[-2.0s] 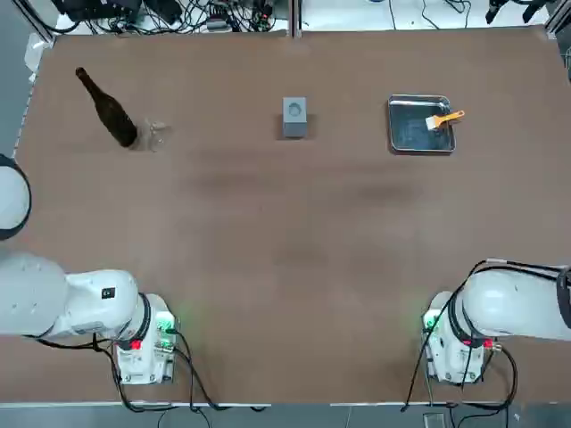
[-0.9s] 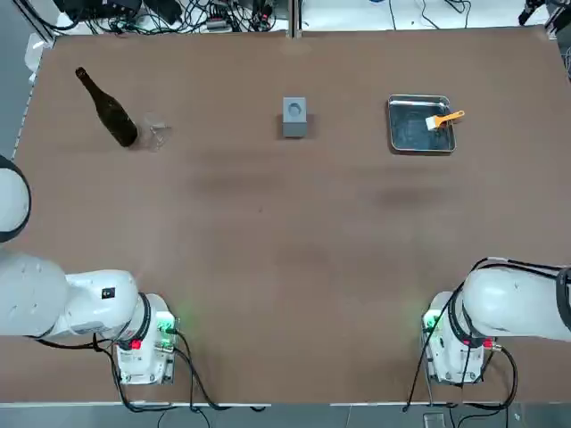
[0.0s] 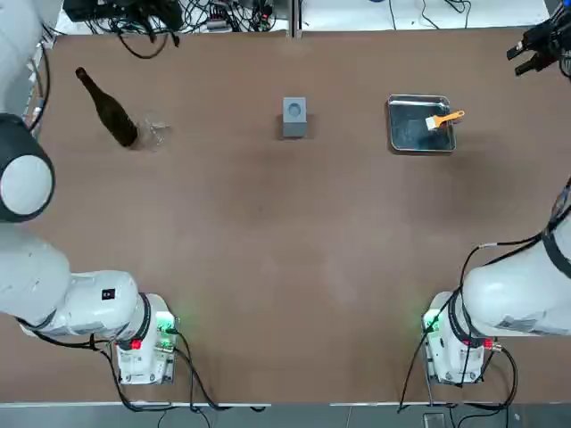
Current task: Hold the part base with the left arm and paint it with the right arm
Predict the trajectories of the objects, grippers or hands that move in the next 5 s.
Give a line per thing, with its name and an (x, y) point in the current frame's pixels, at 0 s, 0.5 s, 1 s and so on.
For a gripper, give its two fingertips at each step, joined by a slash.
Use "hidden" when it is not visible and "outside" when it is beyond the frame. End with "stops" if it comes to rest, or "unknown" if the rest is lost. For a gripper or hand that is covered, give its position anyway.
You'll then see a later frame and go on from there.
orange-handled paintbrush: (443, 119) (443, 119) (443, 119) (443, 119) (443, 119) (443, 119) (443, 119) (443, 119) (443, 120) (442, 122) (453, 108)
left gripper: (177, 45)/(181, 21) (216, 68)/(223, 37) (251, 79)/(258, 50) (265, 92)/(272, 64) (278, 107)/(286, 83) (280, 108)/(288, 86) (282, 108)/(290, 87) stops
right gripper: (509, 58)/(517, 74) (501, 66)/(501, 89) (484, 79)/(483, 102) (473, 91)/(474, 110) (465, 95)/(466, 112) (459, 98)/(460, 111) (456, 104)/(458, 113) (455, 109)/(458, 115) (454, 113)/(456, 117) (454, 113)/(456, 118) (467, 96)/(469, 100)

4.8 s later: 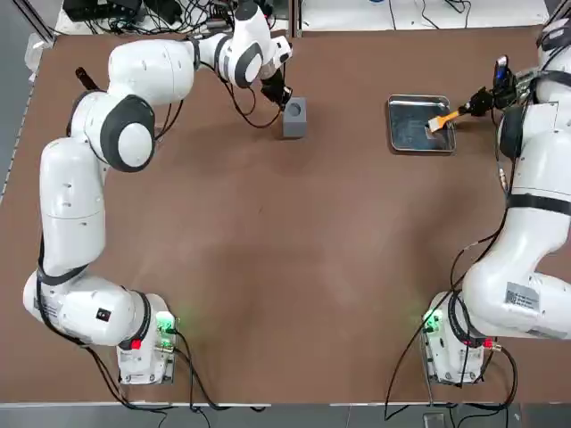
orange-handled paintbrush: (444, 119) (465, 93) (464, 72) (453, 89) (442, 106) (432, 116) (410, 118) (400, 118) (412, 112) (432, 103) (438, 89)
right gripper: (459, 109)/(460, 113) (480, 77)/(483, 81) (476, 53)/(480, 56) (461, 70)/(465, 73) (446, 88)/(450, 89) (433, 98)/(436, 99) (412, 101)/(415, 102) (404, 100)/(407, 101) (417, 95)/(421, 96) (436, 86)/(439, 88) (443, 72)/(446, 74)

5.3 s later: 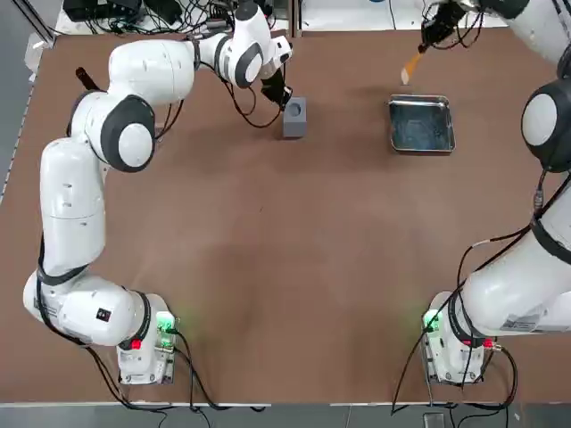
orange-handled paintbrush: (411, 67) (384, 46) (371, 47) (353, 63) (335, 79) (320, 94) (317, 107) (314, 120) (314, 130) (316, 129) (319, 117)
right gripper: (419, 49)/(423, 52) (396, 34)/(398, 37) (384, 40)/(385, 45) (366, 57)/(367, 61) (349, 73)/(349, 78) (334, 89)/(335, 93) (330, 101)/(331, 105) (328, 114)/(329, 118) (327, 123)/(328, 127) (329, 121)/(330, 126) (333, 110)/(334, 115)

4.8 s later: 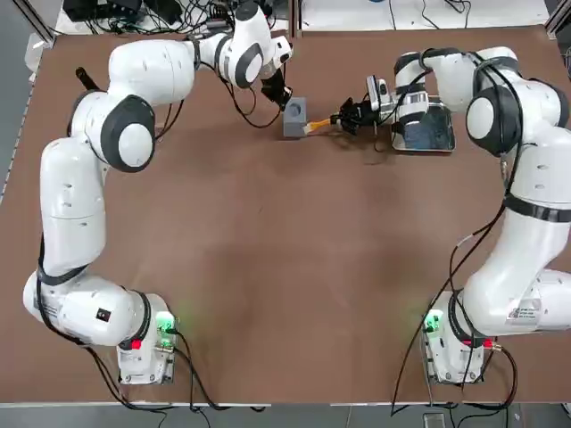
orange-handled paintbrush: (317, 125) (324, 106) (330, 86) (337, 67) (375, 66) (413, 80) (433, 103) (438, 118) (441, 120) (444, 122) (445, 124)
right gripper: (330, 118)/(331, 122) (337, 99)/(338, 104) (343, 80)/(344, 85) (350, 62)/(351, 67) (389, 57)/(390, 62) (427, 68)/(429, 73) (447, 91)/(449, 96) (452, 107)/(454, 111) (454, 109)/(457, 114) (457, 111)/(459, 116) (458, 115)/(459, 119)

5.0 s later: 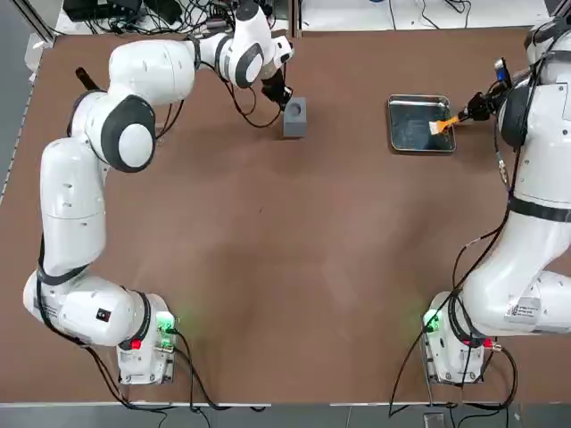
left gripper: (283, 110)/(291, 91) (283, 110)/(291, 91) (283, 110)/(291, 91) (283, 110)/(291, 91) (283, 110)/(291, 91) (283, 110)/(291, 91) (283, 110)/(291, 91) (284, 108)/(292, 90) (278, 98)/(286, 78) (246, 70)/(254, 45) (182, 34)/(190, 15)
right gripper: (458, 115)/(459, 119) (457, 115)/(459, 121) (461, 113)/(466, 122) (470, 110)/(478, 120) (491, 93)/(504, 102) (503, 56)/(525, 63) (505, 32)/(534, 37) outside (492, 35)/(528, 37) stops

